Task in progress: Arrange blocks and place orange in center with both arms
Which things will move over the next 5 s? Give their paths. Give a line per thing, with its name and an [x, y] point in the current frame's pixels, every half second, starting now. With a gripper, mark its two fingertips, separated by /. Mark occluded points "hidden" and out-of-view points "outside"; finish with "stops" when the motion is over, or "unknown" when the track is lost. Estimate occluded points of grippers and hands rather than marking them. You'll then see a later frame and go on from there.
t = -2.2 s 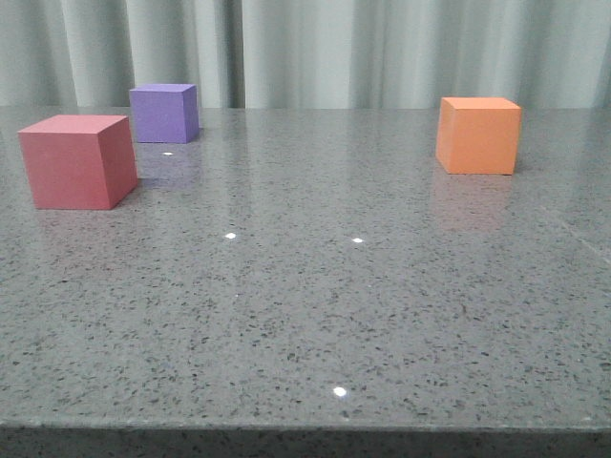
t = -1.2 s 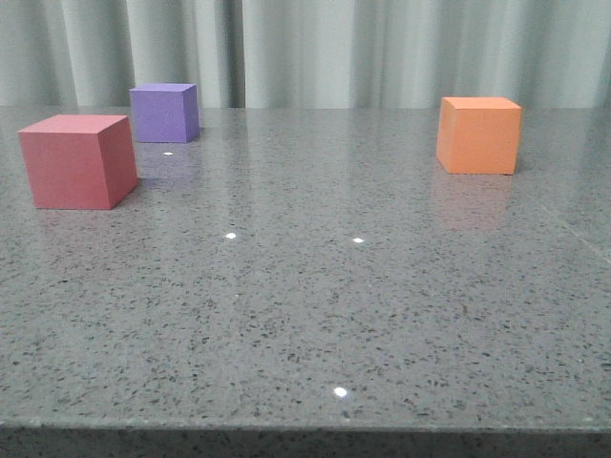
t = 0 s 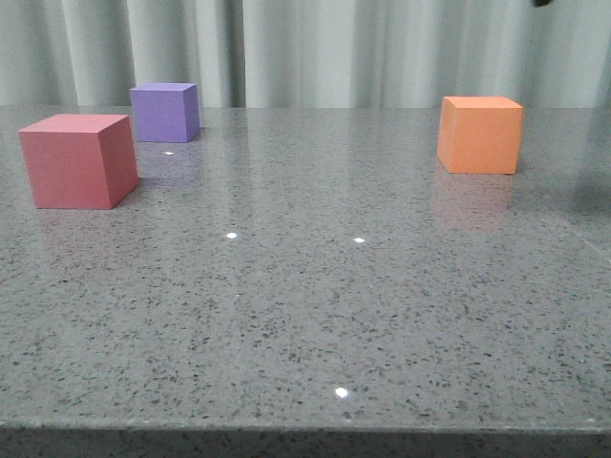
orange block: [478, 135] [478, 135] [476, 130] [420, 103] [329, 92] [309, 123] [305, 134] stops
right gripper: [538, 5]/[609, 11] [453, 65]/[541, 71] [438, 117]/[517, 116] [386, 99]/[457, 96] [296, 84]/[363, 89] [273, 108]/[344, 117] [263, 104]/[345, 118] outside outside outside outside

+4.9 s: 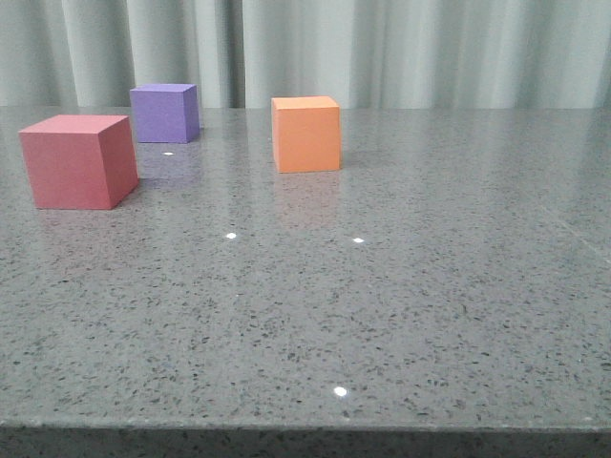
left gripper: outside outside outside outside outside outside outside outside [245, 39]/[354, 25] [250, 89]/[350, 81] [255, 128]/[348, 125]

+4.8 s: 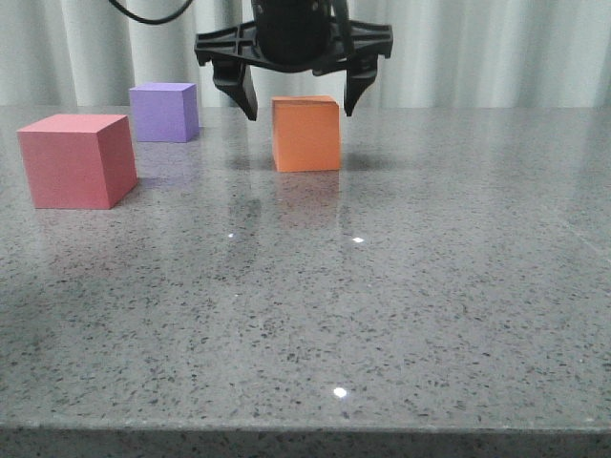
orange block: [305, 134] [304, 128] [270, 77] [193, 27] [161, 76] [135, 117] [133, 126] [129, 133] stops
left gripper: [254, 119]/[348, 115] [262, 128]/[344, 126] [238, 75]/[305, 76] [159, 22]/[230, 26] [129, 71]/[197, 78] [104, 112]/[170, 121] [98, 118]/[174, 128] [85, 108]/[182, 117] [84, 75]/[177, 75] outside outside

